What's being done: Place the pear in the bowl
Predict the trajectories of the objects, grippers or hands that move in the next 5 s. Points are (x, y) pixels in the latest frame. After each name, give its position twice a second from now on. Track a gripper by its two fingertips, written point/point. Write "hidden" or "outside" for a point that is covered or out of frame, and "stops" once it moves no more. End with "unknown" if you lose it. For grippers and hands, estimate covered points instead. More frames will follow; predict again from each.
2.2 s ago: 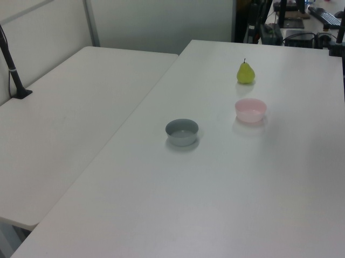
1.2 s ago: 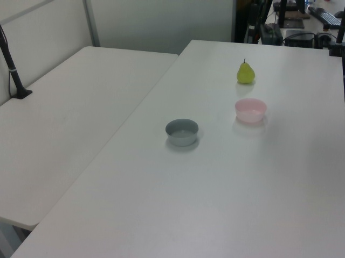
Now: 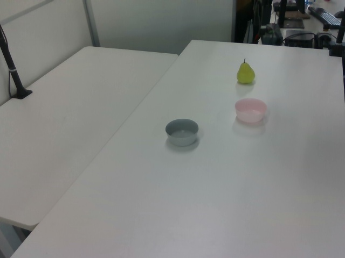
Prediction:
green pear: (246, 74) (246, 74) (246, 74) (246, 74) (246, 74) (246, 74) (246, 74) (246, 74) (246, 74) (247, 74) (251, 65)
gripper: (257, 25)/(261, 35) (253, 29)/(256, 39) (250, 35)/(251, 46) (253, 44)/(252, 55) (247, 55)/(247, 66) (247, 61)/(246, 72) (246, 64)/(244, 75) (246, 66)/(245, 77) (246, 70)/(245, 77) (247, 70)/(247, 77) (251, 61)/(250, 68)

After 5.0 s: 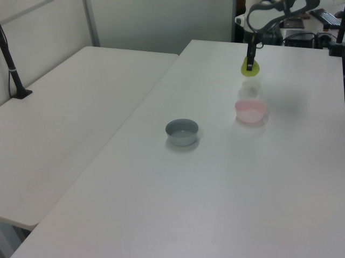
green pear: (250, 67) (256, 51) (259, 41) (259, 34) (260, 33) (261, 43) (257, 67) (253, 88) (250, 98) (249, 104) (249, 105)
gripper: (250, 62)/(250, 69) (256, 45)/(255, 52) (261, 37)/(260, 43) (260, 32)/(257, 38) (263, 26)/(261, 33) (262, 40)/(261, 47) (256, 64)/(255, 71) (252, 84)/(251, 91) (247, 95)/(246, 103) (247, 98)/(247, 106) (247, 100)/(247, 108)

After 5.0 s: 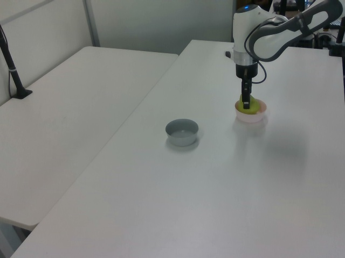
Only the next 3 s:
gripper: (247, 100)/(247, 108) (248, 96)/(247, 108) (247, 85)/(245, 97) (253, 59)/(250, 70) (257, 38)/(253, 49) (262, 23)/(255, 32) (260, 26)/(253, 34)

